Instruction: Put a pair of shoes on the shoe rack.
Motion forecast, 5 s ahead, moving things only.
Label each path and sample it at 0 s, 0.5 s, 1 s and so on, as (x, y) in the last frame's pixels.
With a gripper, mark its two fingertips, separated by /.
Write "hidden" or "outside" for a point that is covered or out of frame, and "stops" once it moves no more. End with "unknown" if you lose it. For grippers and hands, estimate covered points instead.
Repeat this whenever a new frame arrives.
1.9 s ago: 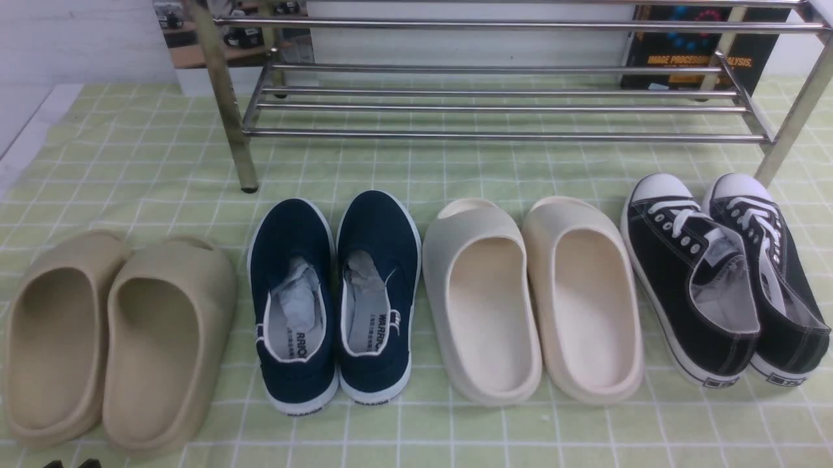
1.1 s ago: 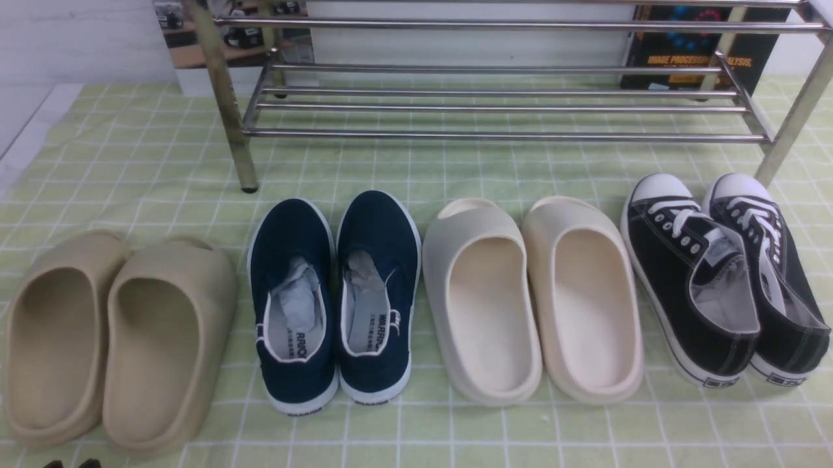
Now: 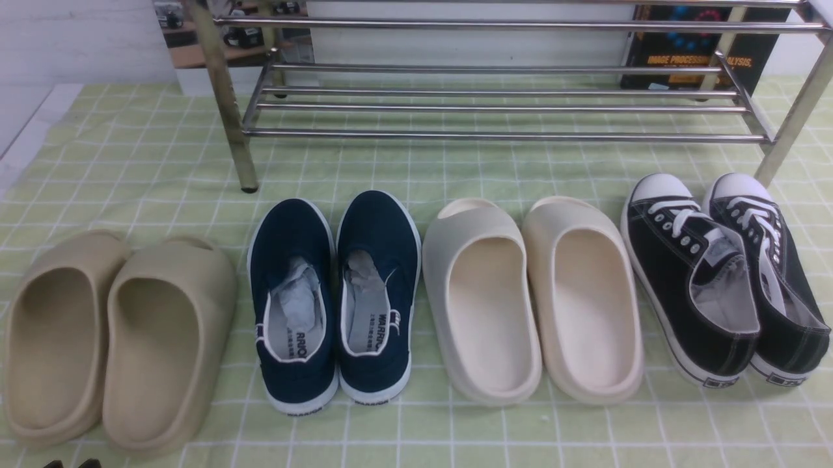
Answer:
black canvas sneaker: (690, 279) (690, 279) (690, 279) (701, 272) (711, 227) (667, 144) (627, 108) (620, 102) (620, 102) (616, 103) (612, 104)
robot's right gripper: outside outside (709, 241)/(739, 236) (676, 307)/(686, 306) (712, 247)/(714, 246) (644, 138)/(646, 138) (616, 106)/(618, 106) (591, 92)/(629, 84) (713, 105)/(736, 100) (668, 152)/(674, 151) (740, 112)/(798, 103)

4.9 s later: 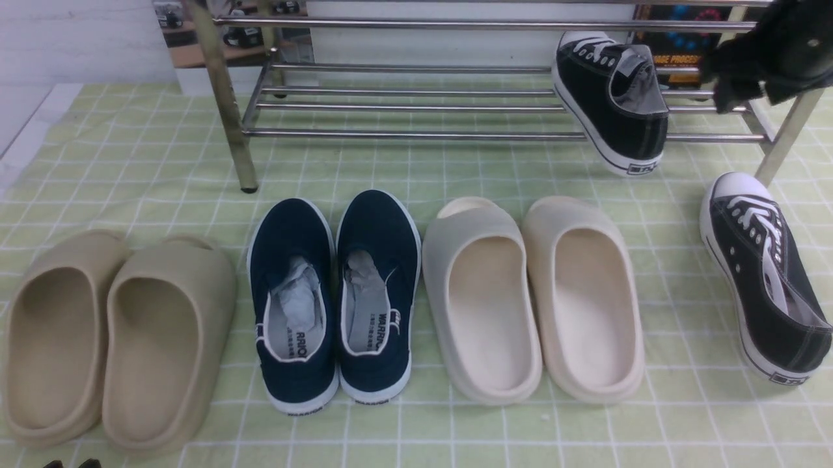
black canvas sneaker: (767, 278) (767, 278) (772, 270) (737, 188) (702, 105) stops
robot's right gripper: (705, 110)/(750, 103) (753, 281)/(812, 276) (756, 293)/(762, 293) (724, 149)/(730, 148) (674, 122)/(679, 121) (667, 99)/(711, 94) outside outside outside outside outside

